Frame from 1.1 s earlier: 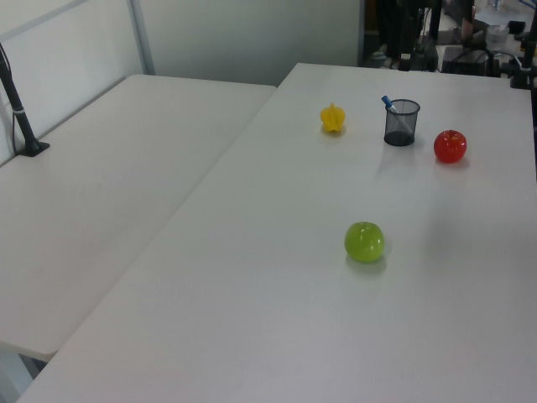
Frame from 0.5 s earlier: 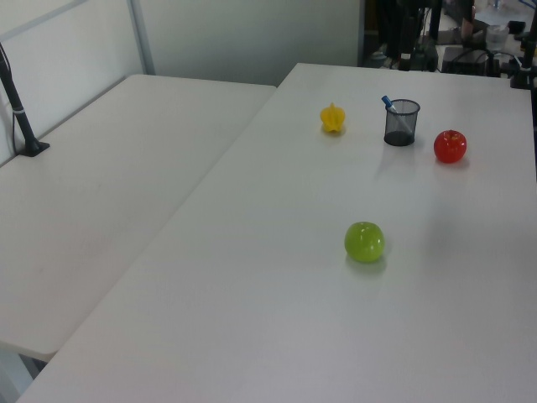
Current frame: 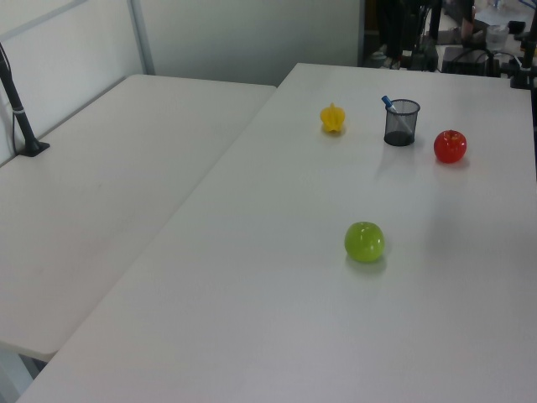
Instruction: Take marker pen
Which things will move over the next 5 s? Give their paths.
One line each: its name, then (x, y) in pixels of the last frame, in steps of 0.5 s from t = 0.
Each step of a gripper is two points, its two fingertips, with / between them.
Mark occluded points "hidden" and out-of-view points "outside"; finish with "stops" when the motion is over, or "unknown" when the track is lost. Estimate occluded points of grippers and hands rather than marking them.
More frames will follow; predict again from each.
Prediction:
white marker with blue cap: (399, 117) (399, 117) (399, 117) (399, 117) (399, 117) (399, 117) (399, 117) (399, 117) (399, 118) (399, 111) (396, 83)
gripper: (411, 53)/(405, 67) (410, 43)/(401, 56) (401, 28)/(389, 41) (398, 30)/(383, 43) (393, 52)/(379, 67) (391, 72)/(380, 86) (385, 87)/(377, 100) (387, 95)/(383, 104) (387, 99)/(385, 102) (387, 94)/(385, 97) (389, 55)/(387, 59)

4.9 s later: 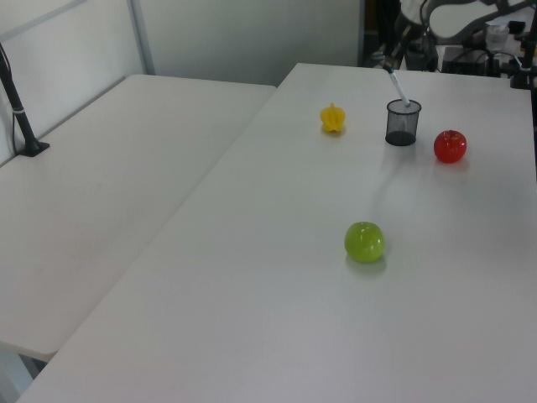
white marker with blue cap: (398, 86) (389, 67) (376, 83) (373, 131) (375, 182) (379, 217) (377, 231) (371, 235) stops
gripper: (389, 65)/(386, 68) (389, 27)/(386, 30) (366, 56)/(363, 58) (361, 102)/(357, 105) (357, 156)/(354, 159) (358, 198)/(356, 202) (353, 208)/(350, 212) (342, 219)/(340, 222) (347, 210)/(334, 227) (346, 193)/(332, 211) (380, 133)/(365, 151)

